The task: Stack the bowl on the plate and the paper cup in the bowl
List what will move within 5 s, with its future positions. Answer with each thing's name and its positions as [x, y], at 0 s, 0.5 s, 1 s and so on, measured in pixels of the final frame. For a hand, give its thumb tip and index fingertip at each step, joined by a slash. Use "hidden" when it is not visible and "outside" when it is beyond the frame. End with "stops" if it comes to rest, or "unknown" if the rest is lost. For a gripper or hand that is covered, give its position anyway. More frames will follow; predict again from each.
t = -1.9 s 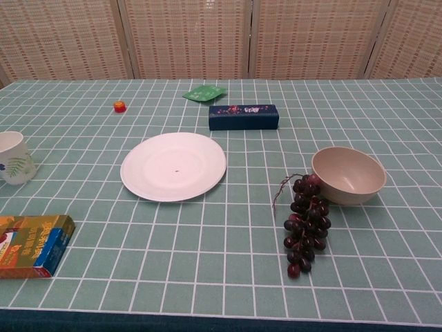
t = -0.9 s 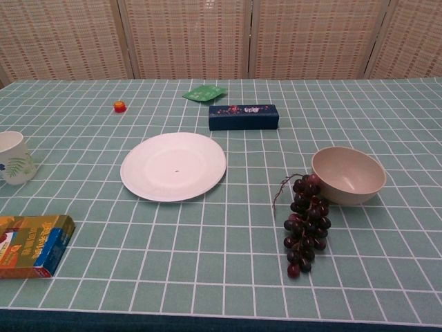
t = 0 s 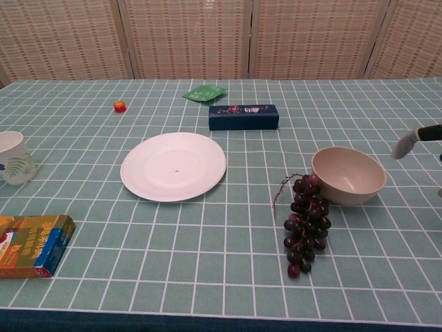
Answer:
beige bowl: [348, 176] [349, 174] [357, 167] [361, 124] [295, 93] [224, 108] [190, 139] [184, 148] stops
right robot hand: [439, 193]/[395, 157] [397, 200]/[368, 175] [381, 193]/[379, 181] [361, 162]/[370, 153] [296, 134]/[305, 123] [230, 145]/[237, 134] [194, 172]/[199, 162] [188, 173]/[189, 165] [192, 154]/[167, 131] [252, 104]/[216, 68] [403, 88]/[370, 36]

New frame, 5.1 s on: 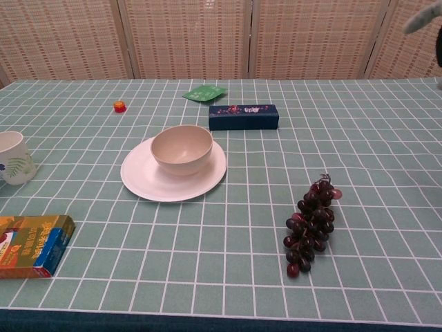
floral paper cup: [10, 158] [10, 158] [10, 158] [10, 158] [6, 159] [9, 145] [68, 107] [143, 106] [172, 123] [176, 137] [182, 141]
left robot hand: outside outside [3, 154]/[38, 105] [11, 169]/[51, 123] [21, 166]/[49, 138] [30, 147]/[53, 127] [91, 107]/[114, 89] [166, 104]/[187, 86] [196, 121]/[212, 105] [193, 132]/[210, 108] [163, 121]/[185, 77]

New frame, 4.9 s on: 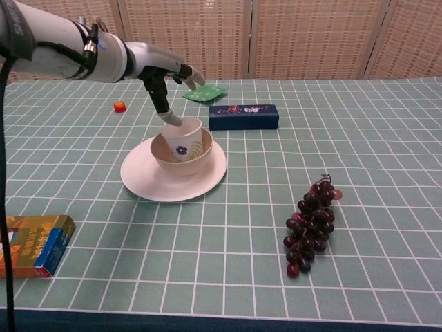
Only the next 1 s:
left robot hand: [181, 124]/[204, 83] [90, 105]/[109, 55] outside

